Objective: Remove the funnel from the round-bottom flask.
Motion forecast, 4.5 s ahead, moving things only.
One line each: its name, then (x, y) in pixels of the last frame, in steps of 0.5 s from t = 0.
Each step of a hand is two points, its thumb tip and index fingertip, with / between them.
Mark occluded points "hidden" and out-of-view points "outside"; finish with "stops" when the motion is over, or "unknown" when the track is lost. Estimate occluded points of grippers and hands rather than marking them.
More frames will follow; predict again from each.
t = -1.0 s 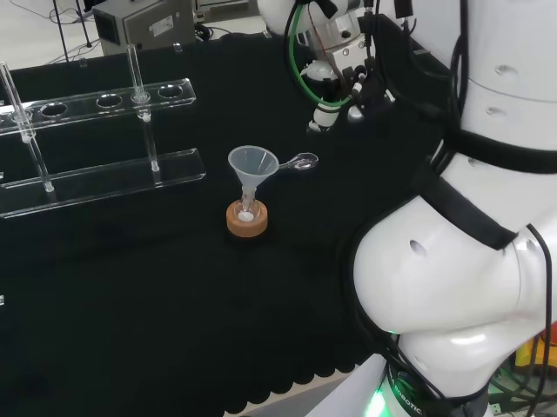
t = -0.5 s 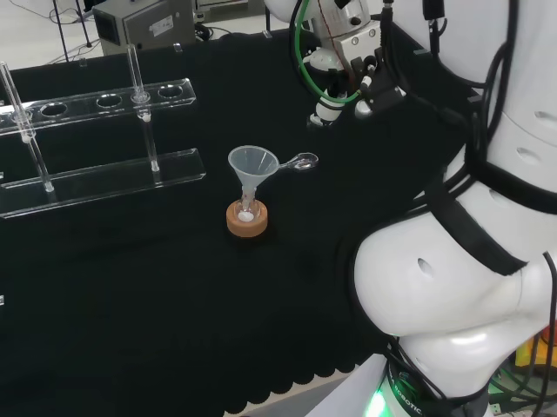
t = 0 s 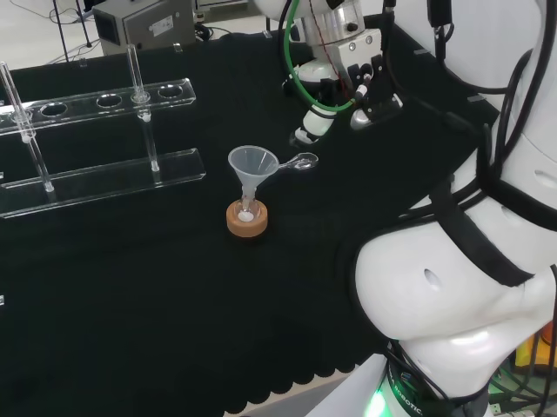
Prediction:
translucent plastic funnel: (252, 169) (252, 169) (252, 169) (252, 169) (252, 169) (252, 169) (252, 169) (244, 162) (238, 140) (238, 122)
robot hand: (293, 142)/(285, 88) (274, 157)/(266, 104) (262, 167)/(254, 114) (255, 174)/(248, 121) (248, 181)/(241, 128) (251, 184)/(239, 135) (254, 187)/(237, 142) (251, 181)/(232, 137) (247, 159)/(226, 114) (247, 141)/(225, 96)

